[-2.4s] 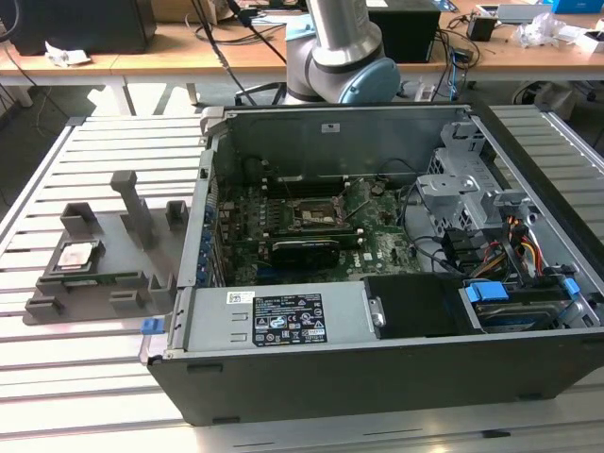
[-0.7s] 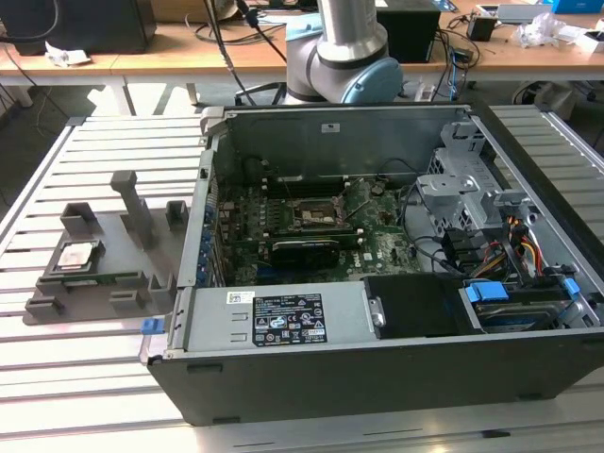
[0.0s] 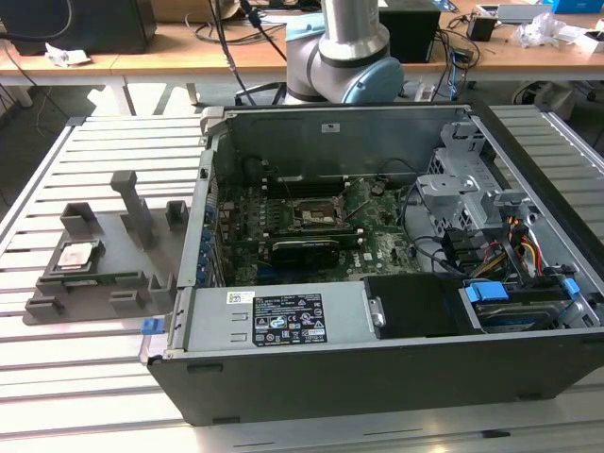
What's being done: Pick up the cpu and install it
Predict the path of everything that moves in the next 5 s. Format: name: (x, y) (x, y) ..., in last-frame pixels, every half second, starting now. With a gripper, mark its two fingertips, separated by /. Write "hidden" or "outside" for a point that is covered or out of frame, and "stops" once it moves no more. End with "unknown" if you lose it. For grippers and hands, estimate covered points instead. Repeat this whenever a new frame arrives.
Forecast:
gripper: outside outside outside outside outside (11, 151)/(10, 151) (11, 151)/(10, 151) (11, 151)/(10, 151) (11, 151)/(10, 151) (25, 151)/outside (30, 151)/outside

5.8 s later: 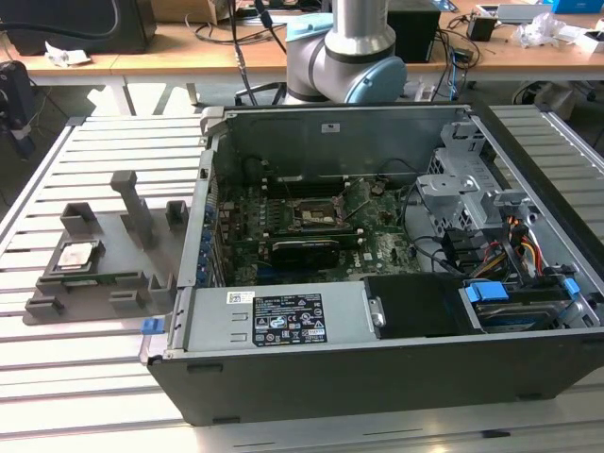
gripper: (29, 152)/outside (30, 154)/outside (31, 155)/outside (32, 157)/outside (34, 160)/outside (37, 164)/outside (39, 168)/outside (42, 173)/outside (44, 176)/(2, 178) (48, 182)/(6, 184) (50, 186)/(9, 187)

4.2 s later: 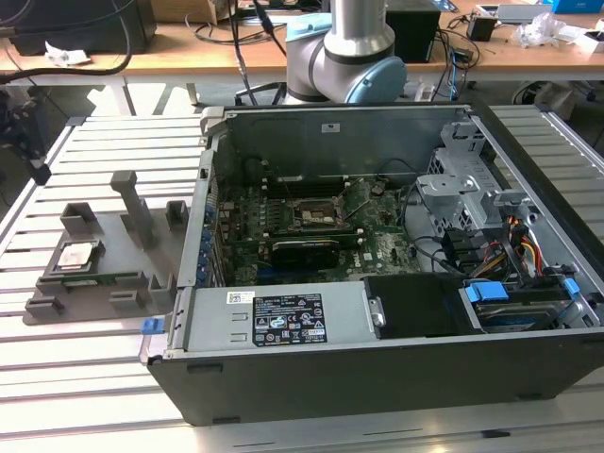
gripper: (45, 178)/(3, 179) (49, 184)/(8, 186) (51, 187)/(10, 189) (54, 193)/(13, 195) (55, 196)/(14, 199) (59, 202)/(18, 205) (62, 207)/(21, 209) (65, 213)/(26, 215) (68, 217)/(29, 219) (70, 221)/(32, 223) (74, 226)/(35, 228)

